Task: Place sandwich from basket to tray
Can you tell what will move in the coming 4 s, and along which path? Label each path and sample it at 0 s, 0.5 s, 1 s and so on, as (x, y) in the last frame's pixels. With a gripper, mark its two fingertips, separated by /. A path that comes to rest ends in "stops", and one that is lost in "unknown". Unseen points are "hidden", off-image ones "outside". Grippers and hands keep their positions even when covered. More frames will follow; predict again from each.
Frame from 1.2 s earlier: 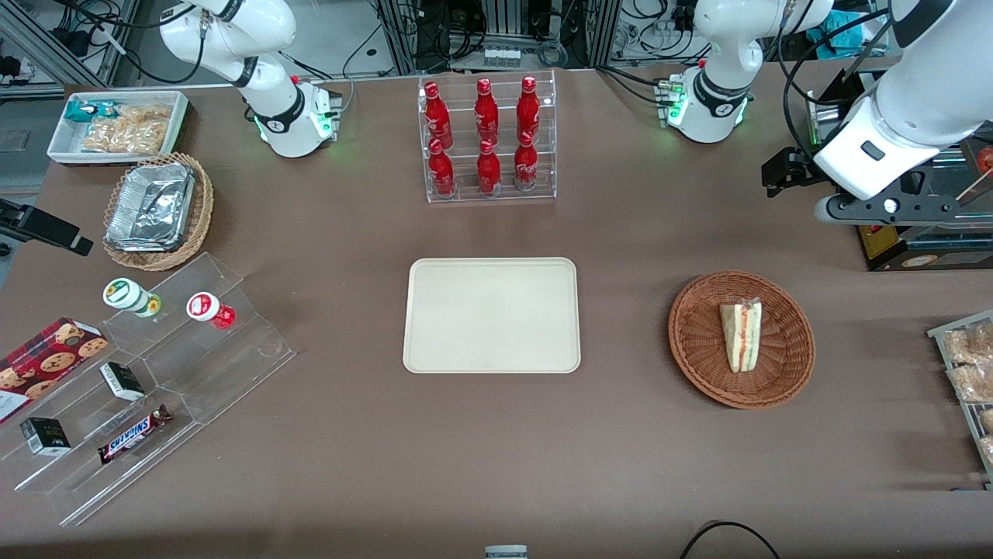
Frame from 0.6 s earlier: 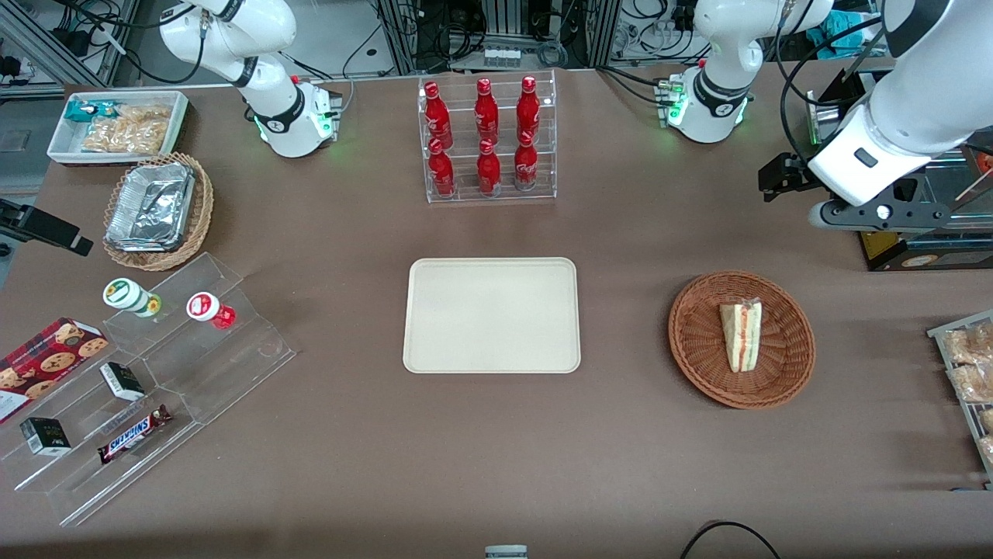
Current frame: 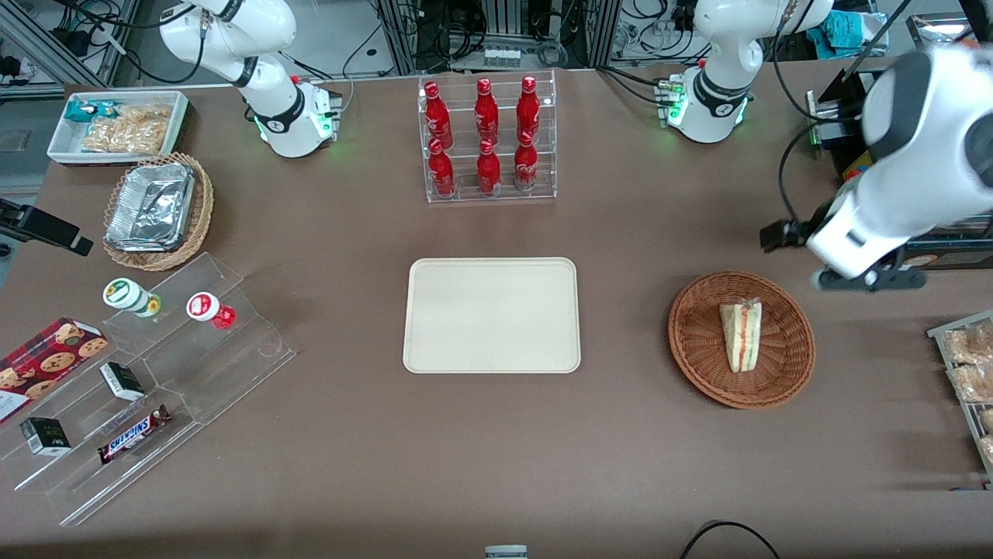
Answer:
wrapped triangular sandwich: (742, 334) (742, 334) (742, 334) (732, 342) (612, 331) (510, 321) (500, 319) stops
right gripper: (818, 286)/(856, 286) (759, 337)/(794, 337) (738, 341)/(770, 341) (724, 345)/(749, 345) (602, 336)/(627, 336) (499, 328)/(524, 328) (487, 328)/(512, 328) (628, 305)/(659, 305) (795, 278)/(832, 278)

